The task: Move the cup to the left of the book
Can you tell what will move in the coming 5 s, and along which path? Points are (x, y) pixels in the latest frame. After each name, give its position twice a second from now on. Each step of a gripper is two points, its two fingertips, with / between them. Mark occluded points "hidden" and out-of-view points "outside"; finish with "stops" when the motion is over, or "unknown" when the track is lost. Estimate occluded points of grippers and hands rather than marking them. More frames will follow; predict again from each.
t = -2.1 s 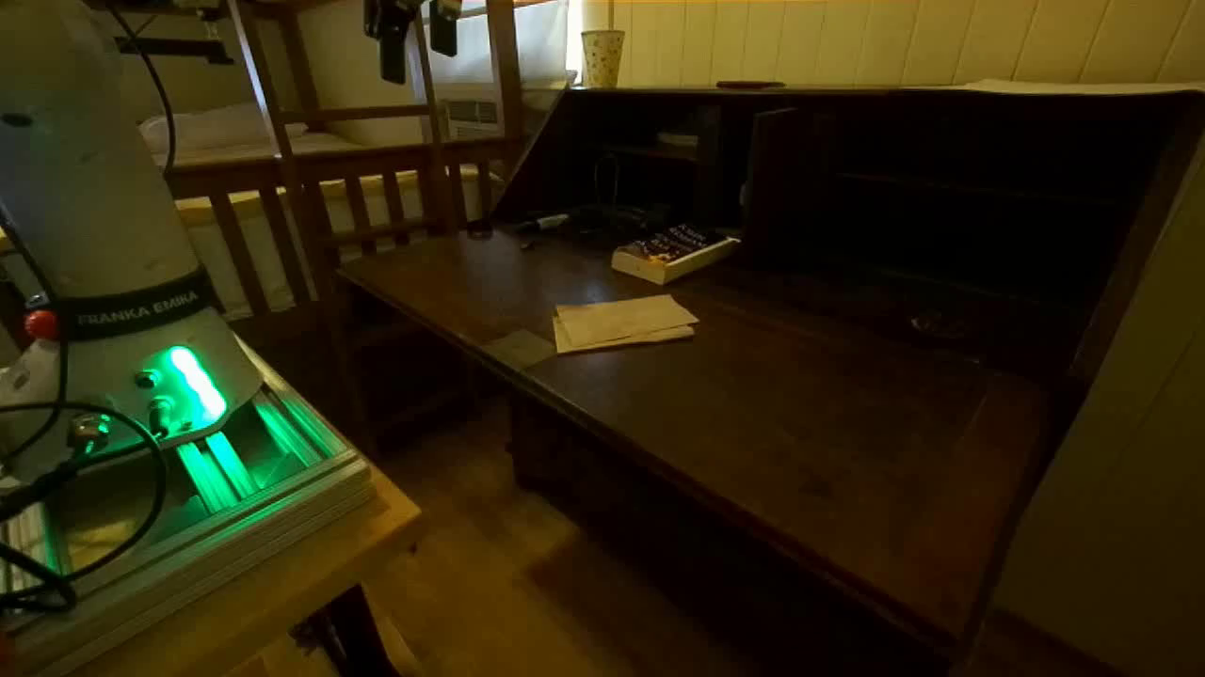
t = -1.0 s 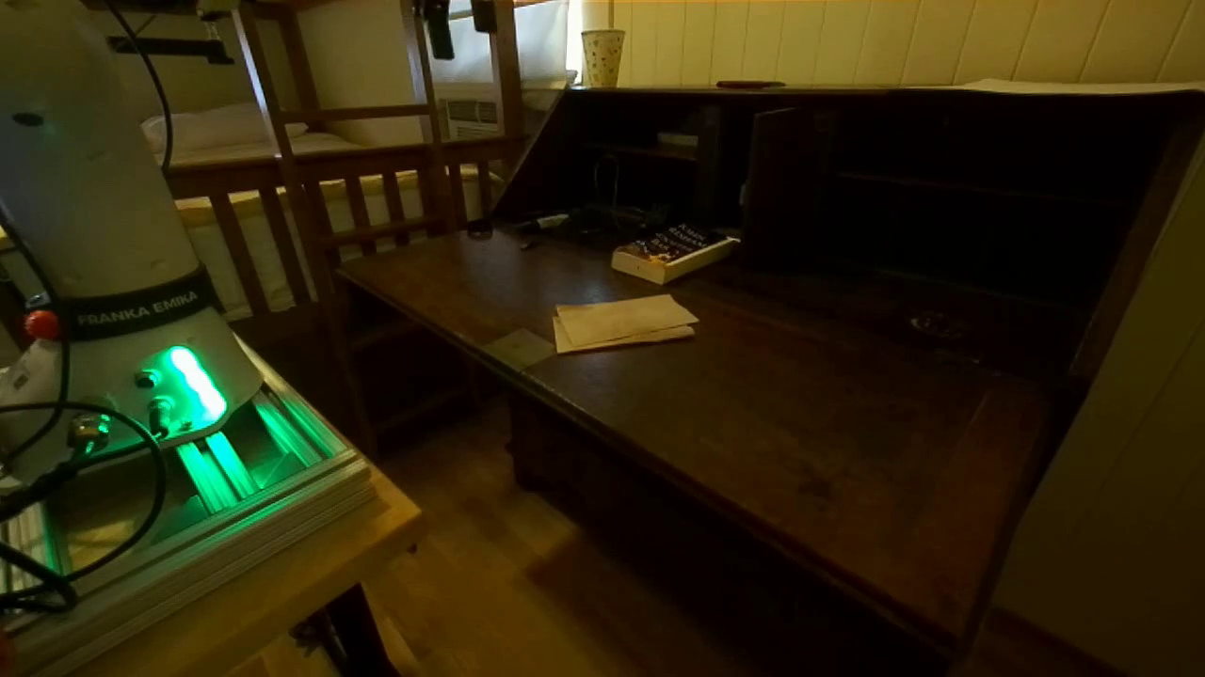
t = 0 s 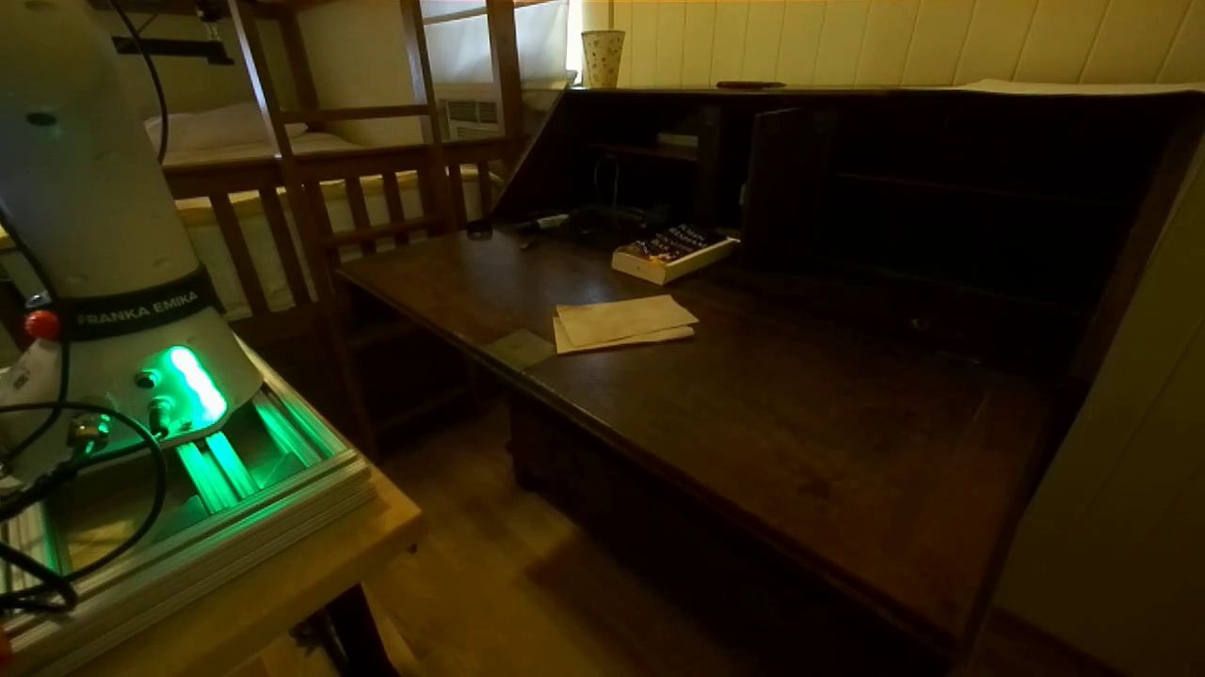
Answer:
gripper: outside outside outside outside outside outside (592, 5)/(580, 1) (602, 10)/outside (611, 16)/(601, 2) (617, 27)/(607, 11) (611, 50)/(599, 34)

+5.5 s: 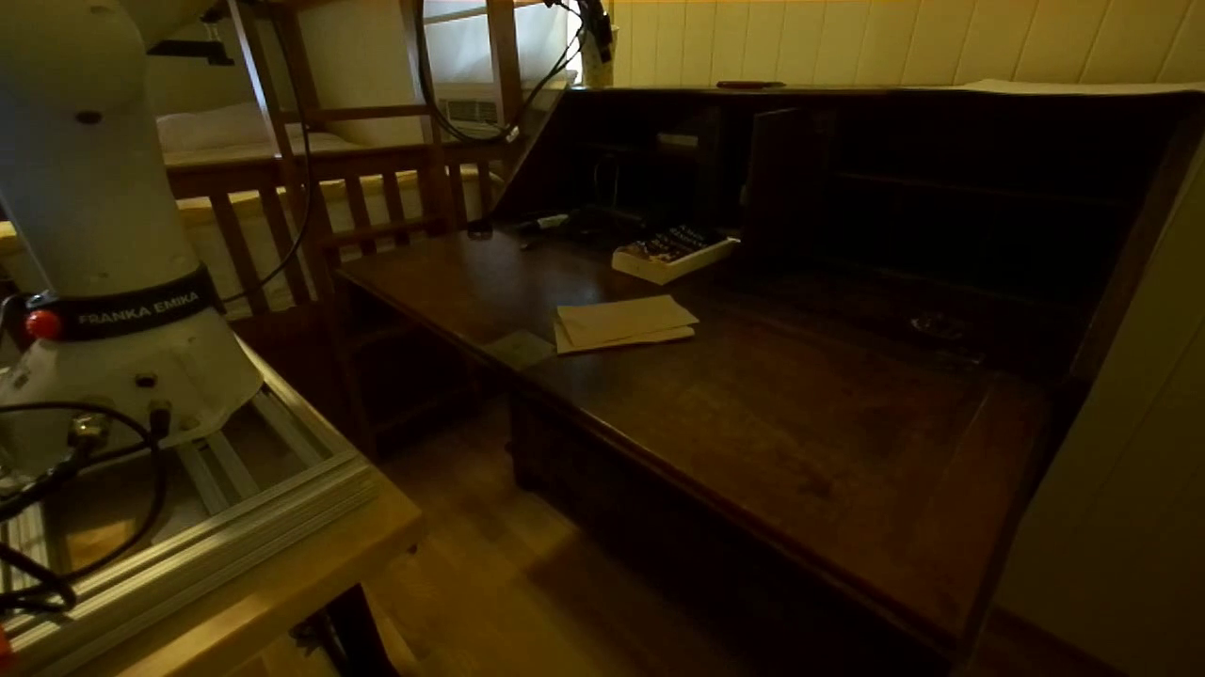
white patterned paper cup: (599, 58) (598, 59) (595, 61) (579, 63) (563, 66) (548, 72) (541, 91) (533, 110) (527, 129) (529, 147) (538, 179)
gripper: (607, 60)/(600, 50) (605, 55)/(605, 54) (604, 54)/(603, 53) (596, 52)/(596, 52) (566, 48)/(566, 48) (541, 64)/(542, 64) (518, 74)/(518, 74) (519, 96)/(520, 96) (511, 123)/(512, 123) (506, 138)/(507, 138) (522, 167)/(524, 168)

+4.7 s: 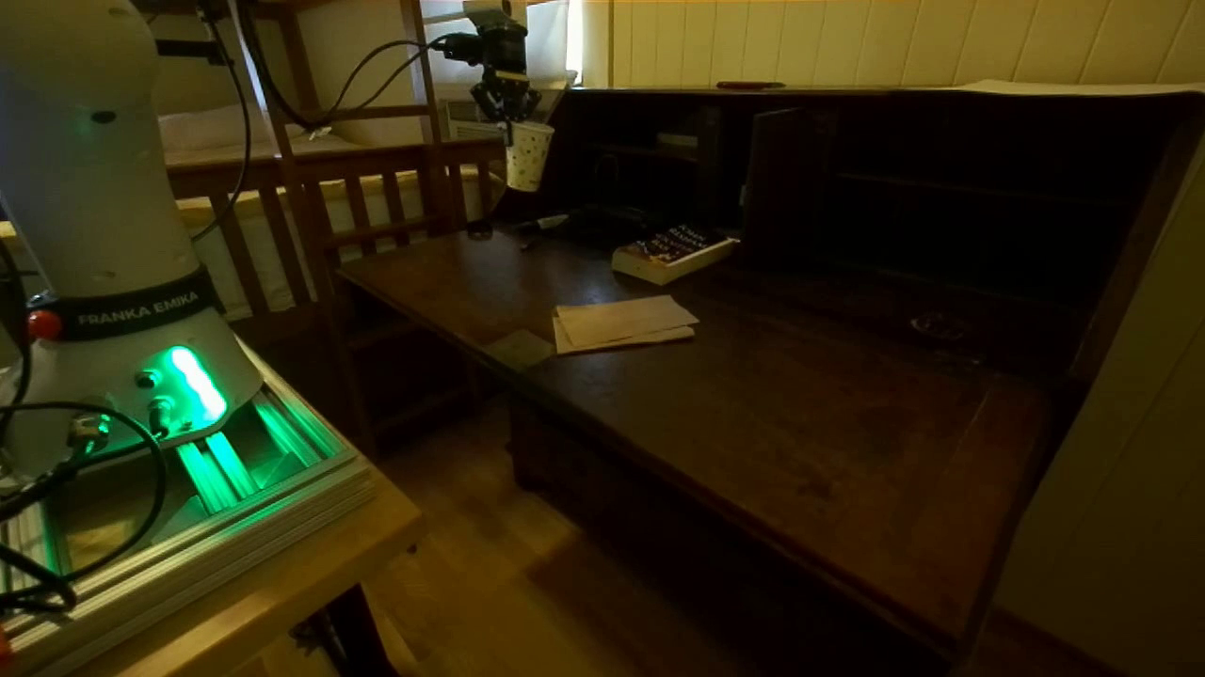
white patterned paper cup: (529, 156) (544, 196) (540, 197) (565, 202) (587, 206) (589, 215) stops
gripper: (512, 145)/(513, 145) (528, 185)/(529, 185) (521, 188)/(522, 188) (547, 191)/(549, 191) (568, 200)/(569, 200) (573, 206)/(574, 206) (569, 217)/(575, 216) (551, 208)/(581, 201) (526, 181)/(573, 172) (540, 164)/(580, 151) (547, 160)/(579, 148)

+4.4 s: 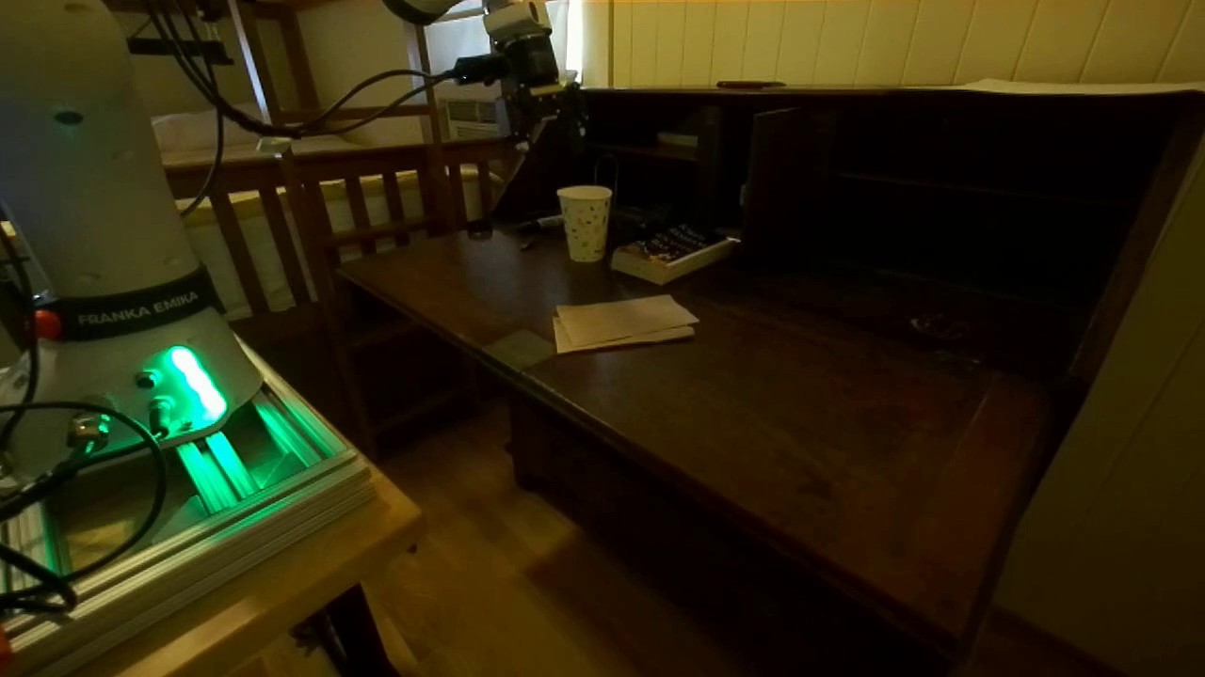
gripper: (538, 167)/(580, 155) (545, 158)/(580, 146) (551, 162)/(576, 153) (576, 153)/(583, 150) (592, 165)/(592, 165) (593, 192)/(594, 192) (583, 194)/(583, 194) (581, 194)/(581, 194) (589, 192)/(589, 192) (589, 197)/(590, 197) (586, 205)/(586, 205)

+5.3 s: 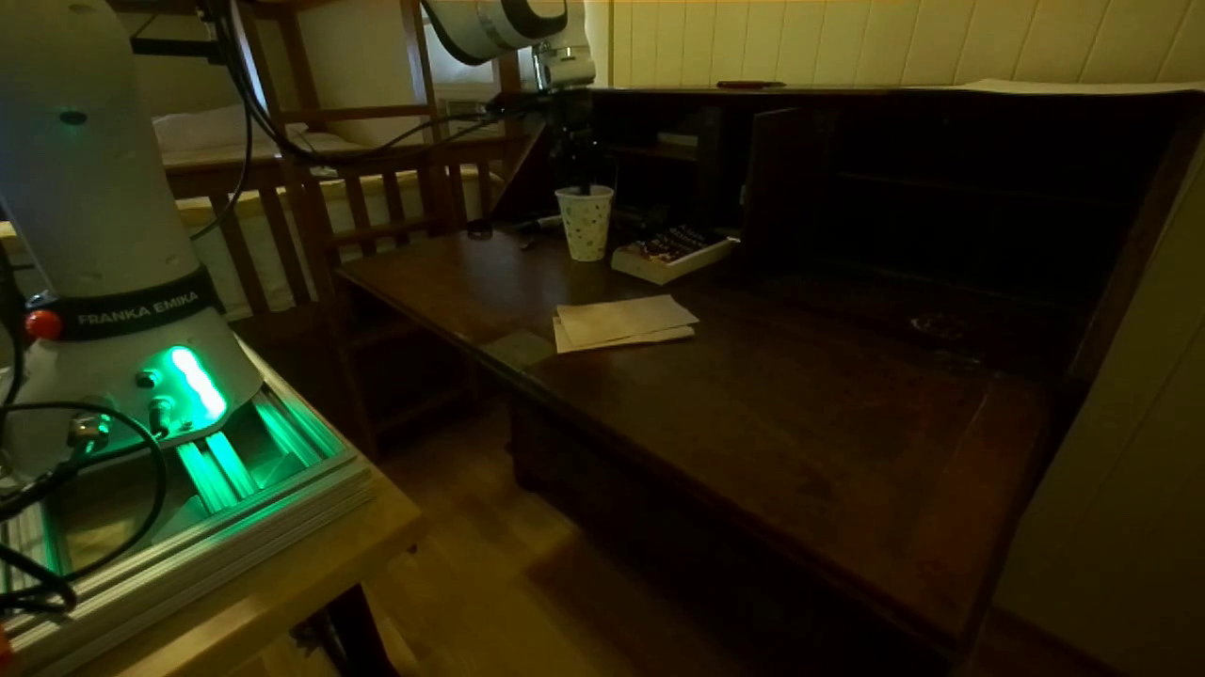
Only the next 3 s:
gripper: (583, 207)/(586, 206) (575, 207)/(593, 200) (569, 203)/(596, 193) (573, 205)/(594, 197) (582, 206)/(588, 204) (589, 185)/(590, 185) (572, 144)/(574, 143)

